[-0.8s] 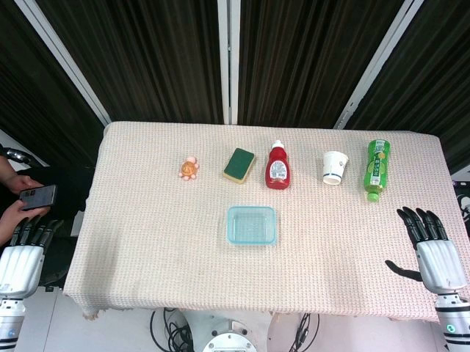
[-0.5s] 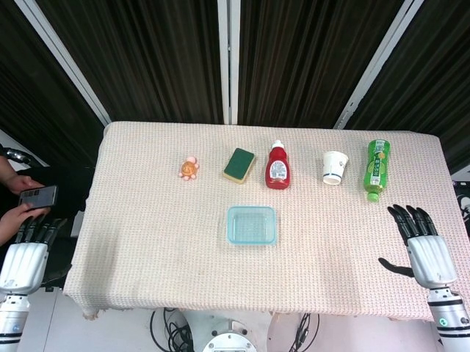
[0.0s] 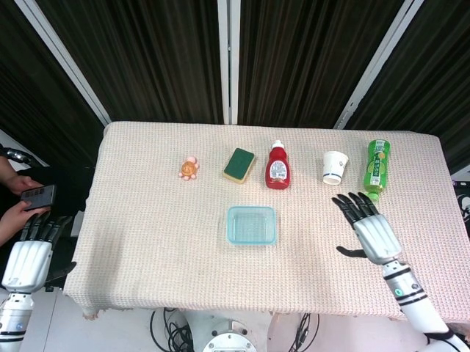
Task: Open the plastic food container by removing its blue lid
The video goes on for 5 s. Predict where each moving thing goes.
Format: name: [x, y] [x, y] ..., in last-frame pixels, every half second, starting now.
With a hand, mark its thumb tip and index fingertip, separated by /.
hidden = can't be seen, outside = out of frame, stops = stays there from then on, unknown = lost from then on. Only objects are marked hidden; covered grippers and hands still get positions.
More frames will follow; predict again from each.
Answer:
blue plastic lid: [251, 225] [246, 223] [228, 219] [224, 218] [224, 218] [224, 218] [224, 218] [229, 220] [233, 224] stops
clear plastic food container: [251, 226] [246, 223] [228, 219] [224, 219] [224, 219] [224, 219] [224, 219] [229, 220] [233, 225] stops
left robot hand: [76, 263]/[72, 216] [79, 263]/[76, 217] [98, 257]/[102, 213] [156, 247]/[178, 205] [192, 237]/[219, 197] [205, 237]/[231, 198] [208, 236]/[231, 196] [214, 238]/[233, 198] [221, 242]/[238, 202] stops
right robot hand: [336, 247]/[332, 198] [279, 234]/[264, 197] [249, 236]/[228, 197] [286, 233]/[272, 186] [310, 241]/[300, 192] [312, 245]/[303, 196] [307, 250]/[296, 202] [278, 260]/[263, 224] [256, 256]/[241, 228] [250, 254]/[237, 231] [248, 251]/[239, 230]
human hand on the right: [43, 186]/[31, 191] [43, 186]/[31, 191] [42, 186]/[30, 192] [41, 186]/[30, 192] [42, 186]/[30, 192] [42, 187]/[28, 192] [42, 186]/[25, 197] [42, 186]/[25, 198] [44, 186]/[26, 198] [44, 186]/[26, 198] [41, 185]/[22, 197]

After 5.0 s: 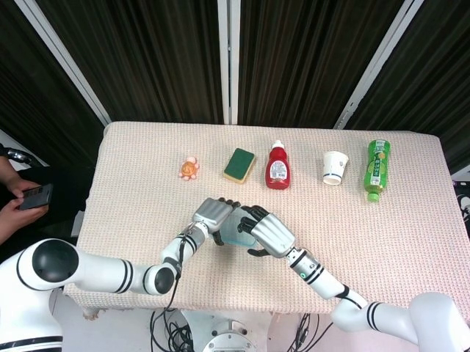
blue plastic lid: [236, 225] [236, 225] [237, 224] [237, 224] [238, 226] [238, 226] [239, 225] [238, 222] [241, 216] [275, 208] [312, 219]
left robot hand: [223, 244]/[240, 205] [223, 244]/[240, 205] [224, 245]/[242, 205] [225, 245]/[242, 205] [225, 247]/[242, 206] [225, 248]/[242, 205] [223, 249]/[241, 204] [220, 249]/[241, 204] [219, 242]/[237, 197] [188, 220]/[198, 171] [131, 211]/[131, 159]
right robot hand: [248, 251]/[239, 230] [248, 249]/[239, 228] [248, 247]/[241, 227] [248, 246]/[243, 227] [245, 246]/[242, 229] [244, 245]/[244, 231] [246, 241]/[251, 232] [248, 238]/[253, 231] [251, 229]/[257, 227] [284, 223]/[290, 221] [326, 241]/[319, 206]
human hand on the left: [23, 199]/[48, 208] [18, 199]/[43, 208] [26, 202]/[46, 210] [29, 204]/[47, 210] [27, 204]/[47, 211] [28, 205]/[47, 212] [32, 207]/[48, 213] [29, 209]/[48, 213] [30, 209]/[49, 212] [28, 204]/[48, 212] [25, 207]/[45, 212]

